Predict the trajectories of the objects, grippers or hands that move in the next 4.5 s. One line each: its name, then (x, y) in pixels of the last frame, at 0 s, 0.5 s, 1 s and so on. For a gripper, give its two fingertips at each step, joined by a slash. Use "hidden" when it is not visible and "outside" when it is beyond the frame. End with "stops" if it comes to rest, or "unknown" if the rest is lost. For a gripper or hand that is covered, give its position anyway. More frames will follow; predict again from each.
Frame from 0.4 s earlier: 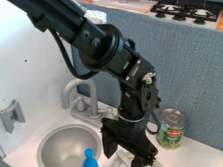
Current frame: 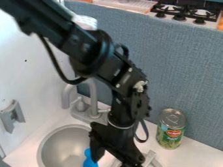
blue plastic bottle: (91, 164) (91, 164) (91, 164) (90, 164) (89, 164) (96, 152) (104, 140) (110, 130) (112, 131) (113, 131)
black robot gripper: (95, 162)/(122, 166) (83, 157)/(107, 166) (72, 153)/(92, 166) (70, 155)/(86, 166) (76, 161)/(86, 166) (85, 148)/(94, 154) (93, 136)/(102, 140) (100, 126)/(110, 129) (100, 125)/(114, 130) (99, 124)/(117, 130)

